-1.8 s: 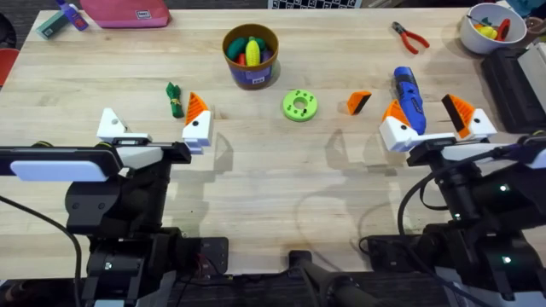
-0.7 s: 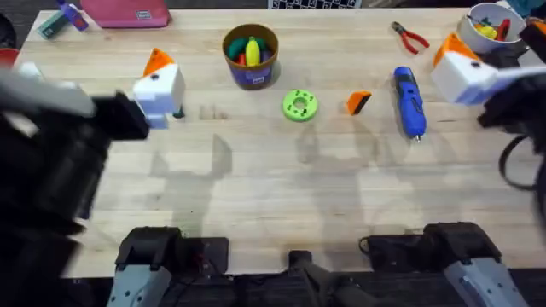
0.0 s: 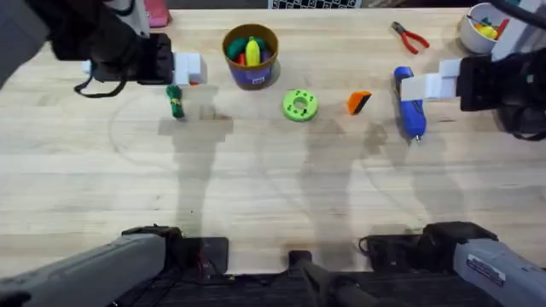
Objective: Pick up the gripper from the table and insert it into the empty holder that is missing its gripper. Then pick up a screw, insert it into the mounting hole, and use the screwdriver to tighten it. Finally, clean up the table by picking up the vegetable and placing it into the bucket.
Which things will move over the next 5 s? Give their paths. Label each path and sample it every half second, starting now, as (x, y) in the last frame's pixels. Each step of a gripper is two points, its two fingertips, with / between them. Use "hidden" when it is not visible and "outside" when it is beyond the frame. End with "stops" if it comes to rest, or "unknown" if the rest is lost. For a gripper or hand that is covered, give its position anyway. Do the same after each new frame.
left gripper: (96, 77)/(193, 84) (124, 93)/(193, 93) (150, 99)/(186, 102) (151, 90)/(175, 96) (119, 85)/(177, 91) (77, 88)/(186, 93) (65, 82)/(197, 89) (90, 61)/(205, 79) (148, 82)/(238, 109) (201, 110)/(267, 151) (217, 119)/(276, 173)

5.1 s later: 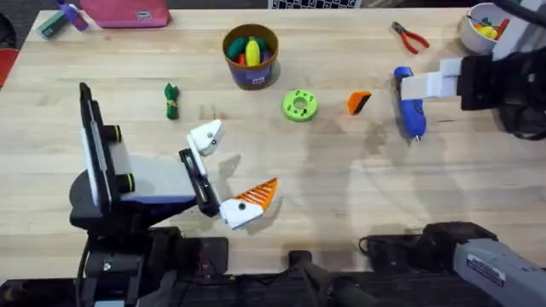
orange gripper finger: (358, 102) (358, 102) (358, 102) (358, 102) (358, 102) (357, 103) (356, 103) (354, 93) (345, 43) (297, 67) (277, 113)
right gripper: (408, 89)/(495, 92) (408, 89)/(495, 92) (408, 89)/(495, 92) (393, 88)/(471, 87) (355, 94)/(402, 83) (353, 97)/(389, 90) (352, 100)/(375, 97) (349, 93)/(361, 94) (341, 44)/(352, 53) (301, 70)/(309, 80) (286, 112)/(291, 122)

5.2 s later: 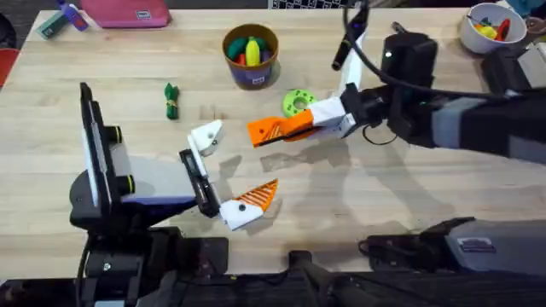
orange gripper finger: (269, 131) (246, 139) (239, 144) (237, 142) (234, 139) (230, 136) (224, 135) (222, 134) (220, 133) (224, 136) (225, 136)
left gripper: (220, 120)/(277, 178) (220, 120)/(277, 178) (220, 120)/(277, 178) (220, 120)/(277, 178) (220, 120)/(277, 178) (219, 119)/(276, 177) (219, 119)/(276, 177) (218, 118)/(276, 176) (218, 118)/(276, 175) (253, 129)/(276, 177) (253, 130)/(277, 178)
right gripper: (280, 129)/(284, 139) (258, 134)/(263, 143) (252, 138)/(258, 148) (250, 136)/(256, 147) (246, 133)/(252, 144) (240, 129)/(246, 141) (232, 129)/(238, 140) (228, 128)/(234, 141) (227, 127)/(233, 140) (218, 124)/(234, 142) (218, 124)/(234, 142)

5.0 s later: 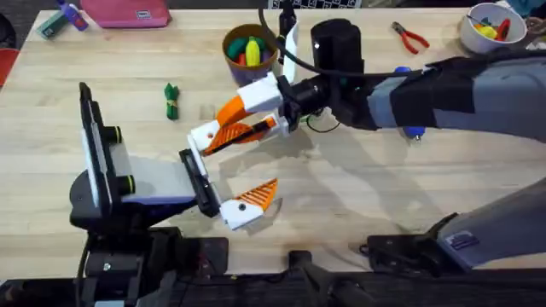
small black screw: hidden hidden (298, 92) hidden hidden hidden hidden hidden (307, 81) (286, 61) hidden
right gripper: (218, 124)/(234, 142) (258, 112)/(292, 115) (299, 100)/(351, 89) (303, 109)/(348, 94) (299, 113)/(335, 101) (297, 115)/(319, 106) (297, 116)/(313, 109) (302, 114)/(307, 112) (305, 86)/(309, 85) (276, 65)/(280, 63) (237, 96)/(240, 93)

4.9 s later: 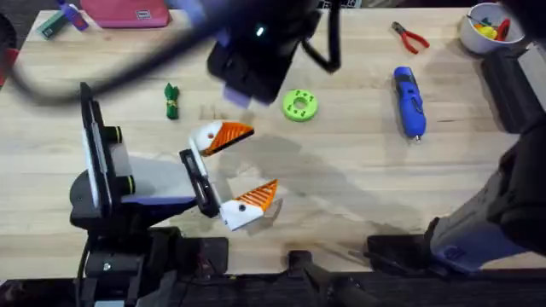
right gripper: (241, 90)/(246, 88) (218, 119)/(218, 115) (215, 130)/(215, 126) (212, 134)/(212, 130) (211, 134)/(211, 130) (211, 135)/(211, 131) (211, 136)/(211, 132) (211, 138)/(211, 133) (211, 140)/(210, 131) (210, 149)/(209, 119) (231, 134)/(247, 93)

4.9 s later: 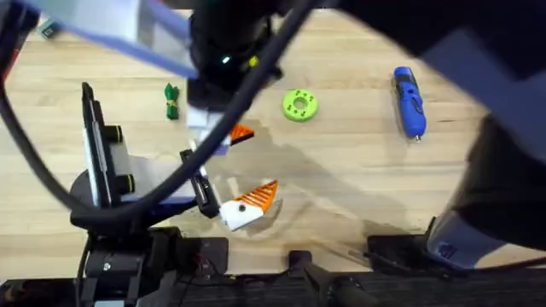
orange gripper finger: (225, 137) (225, 137) (225, 137) (225, 137) (235, 151) (240, 158) stops
small black screw: hidden (211, 136) (211, 136) (211, 136) (218, 152) (221, 159) stops
left gripper: (254, 133)/(277, 179) (254, 133)/(277, 179) (254, 133)/(277, 179) (254, 133)/(277, 179) (261, 146)/(269, 163) (264, 153)/(265, 155) stops
right gripper: (215, 136)/(222, 94) (293, 122)/(347, 91) (358, 101)/(422, 85) (370, 89)/(430, 78) (369, 87)/(426, 78) (376, 80)/(429, 75) (389, 69)/(438, 70) (390, 78)/(435, 78) (390, 87)/(431, 87) (391, 96)/(427, 96) (393, 96)/(419, 97)

